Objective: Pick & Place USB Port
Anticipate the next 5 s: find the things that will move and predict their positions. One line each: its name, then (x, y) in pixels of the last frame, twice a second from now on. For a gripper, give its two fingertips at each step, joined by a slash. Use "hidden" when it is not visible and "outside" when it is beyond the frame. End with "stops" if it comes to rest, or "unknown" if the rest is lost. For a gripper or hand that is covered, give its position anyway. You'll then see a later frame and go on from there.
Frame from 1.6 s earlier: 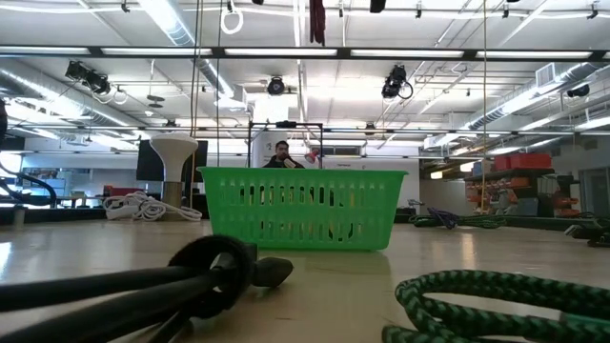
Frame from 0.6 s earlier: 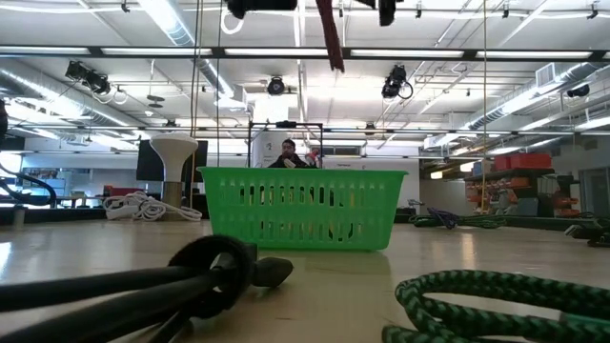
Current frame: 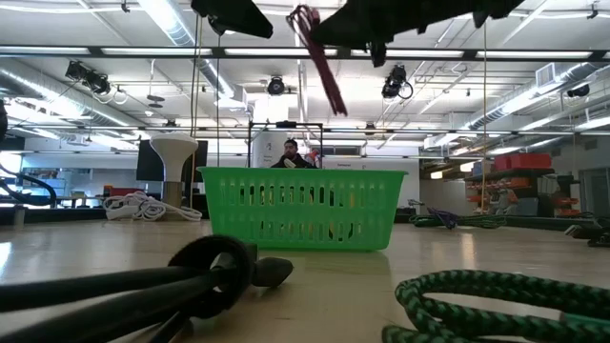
red coiled cable: (317, 59) (315, 94) (313, 129) (309, 146) (305, 157) (305, 174) (305, 192) (305, 202) stops
robot's left gripper: (270, 35)/(270, 31) (269, 36)/(269, 32) (269, 37)/(268, 33) (267, 39)/(267, 36) (267, 40)/(266, 36) (267, 40)/(266, 36) (258, 51)/(257, 47) (254, 55)/(253, 52) stops
robot's right gripper: (310, 38)/(310, 38) (304, 90)/(304, 90) (301, 116)/(301, 116) (305, 124)/(305, 124) (305, 124)/(307, 129) (305, 125)/(308, 129) (340, 157)/(344, 158) (399, 188)/(404, 188) (424, 198)/(438, 196) (428, 210)/(446, 208) (448, 221)/(449, 220)

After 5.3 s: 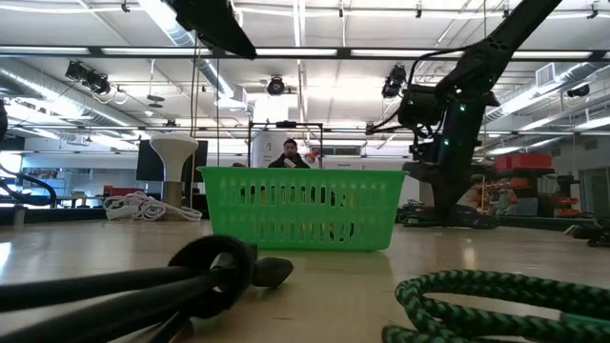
purple USB cable: (443, 215) (412, 177) (367, 120) (342, 70) (326, 76) (314, 93) (310, 121) (308, 134) (307, 139) (307, 148) (305, 155)
robot's left gripper: (254, 57)/(252, 54) (253, 70)/(251, 67) (258, 65)/(256, 62) stops
robot's right gripper: (439, 214)/(439, 214) (404, 181)/(405, 181) (366, 123)/(366, 123) (340, 75)/(341, 75) (330, 71)/(331, 72) (312, 99)/(313, 99) (310, 128)/(311, 128) (307, 138)/(308, 139) (308, 148)/(308, 148) (307, 155)/(308, 155) (307, 163)/(307, 163)

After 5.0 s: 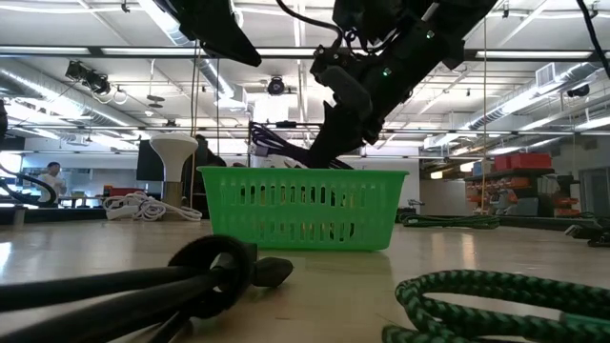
purple USB cable: (305, 155) (303, 189) stops
robot's right gripper: (307, 163)/(307, 163) (305, 162)/(309, 164) (311, 153)/(315, 153) (369, 123)/(373, 122) (400, 123)/(405, 121) (416, 137)/(421, 137) (424, 173)/(429, 174) (459, 215)/(463, 215) (466, 220)/(470, 220) (458, 218)/(459, 219) (453, 214)/(457, 214)

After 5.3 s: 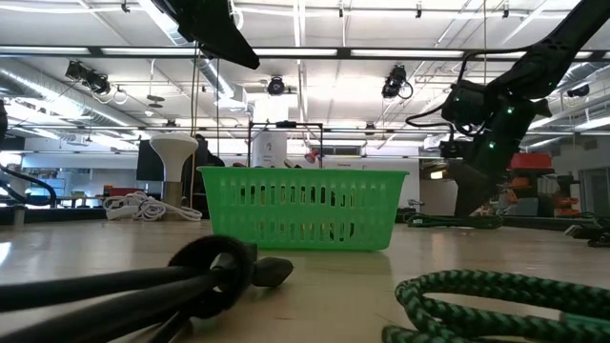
green braided cable: (454, 221) (454, 221) (454, 221) (439, 190) (419, 160) (393, 130) (367, 101) (342, 121) (317, 142) (315, 160) (312, 178)
robot's left gripper: (257, 66)/(256, 63) (257, 66)/(256, 63) (257, 66)/(256, 63) (257, 67)/(256, 63) (257, 66)/(256, 63) (263, 60)/(262, 56) (265, 57)/(264, 53) (268, 53)/(267, 49) (267, 55)/(266, 51) (267, 55)/(266, 51) (272, 71)/(271, 68)
robot's right gripper: (457, 216)/(465, 214) (458, 228)/(468, 224) (459, 231)/(460, 231) (447, 208)/(447, 208) (414, 148)/(414, 148) (391, 93)/(391, 94) (363, 106)/(363, 107) (337, 116)/(337, 116) (317, 149)/(317, 149) (314, 149)/(314, 150) (309, 168)/(310, 169)

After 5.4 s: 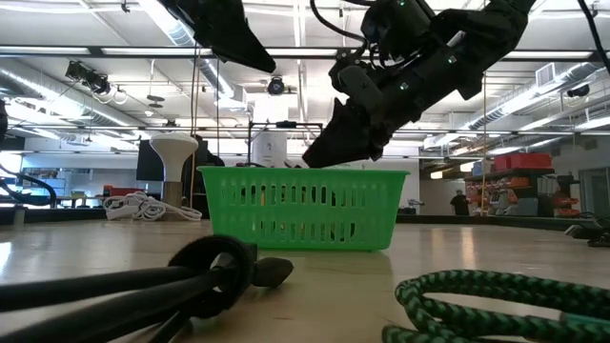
black cable with red strap: hidden hidden hidden hidden hidden (2, 222) (2, 222) (3, 222) (7, 223) (20, 224) (33, 217)
robot's left gripper: (273, 69)/(272, 67) (239, 70)/(234, 63) (93, 113)/(77, 110) outside outside outside (7, 196)/outside (7, 196)/outside (8, 216)/outside (37, 228)/(14, 234) (54, 231)/(36, 237)
robot's right gripper: (304, 159)/(309, 165) (333, 98)/(333, 111) (346, 77)/(343, 92) (342, 77)/(341, 92) stops

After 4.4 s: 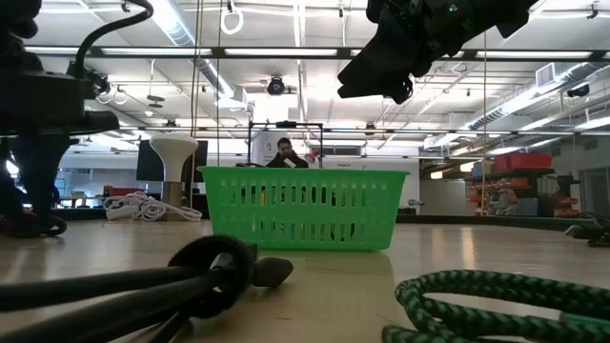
black cable with red strap: (18, 225) (27, 223) (58, 191) (90, 159) (161, 99) (261, 42) (306, 105) (304, 140) (301, 174) (305, 186) (309, 204)
robot's left gripper: (37, 227)/(13, 234) (49, 232)/(39, 235) (53, 241)/(28, 250) (80, 208)/(73, 211) (203, 86)/(200, 86) (304, 16)/(304, 13) (345, 77)/(346, 75) (341, 129)/(346, 126) (327, 155)/(333, 154) (328, 147)/(334, 145) (306, 119)/(306, 118)
robot's right gripper: (340, 81)/(340, 94) (340, 81)/(340, 94) (341, 82)/(340, 95) (340, 81)/(340, 94) (341, 82)/(341, 95) (341, 82)/(340, 94) (343, 99)/(345, 106) (344, 101)/(347, 108) (346, 104)/(348, 110) stops

